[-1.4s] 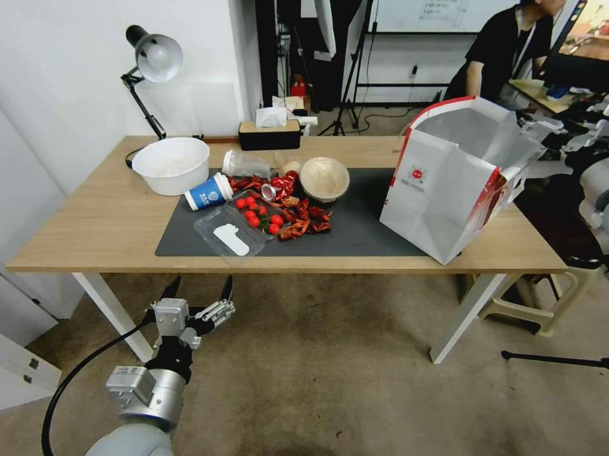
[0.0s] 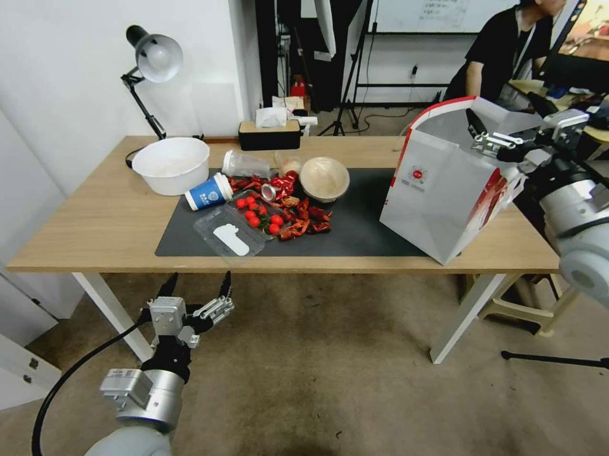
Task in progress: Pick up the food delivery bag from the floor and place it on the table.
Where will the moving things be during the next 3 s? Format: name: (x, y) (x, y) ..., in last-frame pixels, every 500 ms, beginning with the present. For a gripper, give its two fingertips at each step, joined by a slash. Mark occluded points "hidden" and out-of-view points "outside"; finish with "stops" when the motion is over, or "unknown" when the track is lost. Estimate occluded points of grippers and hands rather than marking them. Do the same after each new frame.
robot's left gripper: (180, 274)/(231, 272) (180, 274)/(231, 273) (179, 276)/(230, 274) (184, 273)/(233, 274) (185, 277)/(233, 279) (184, 289)/(230, 289) (183, 288)/(229, 289)
robot's right gripper: (531, 93)/(471, 110) (517, 108)/(455, 126) (500, 142)/(436, 160) (493, 235)/(440, 235) (481, 284)/(432, 281) (477, 282)/(430, 280) (476, 282)/(429, 280)

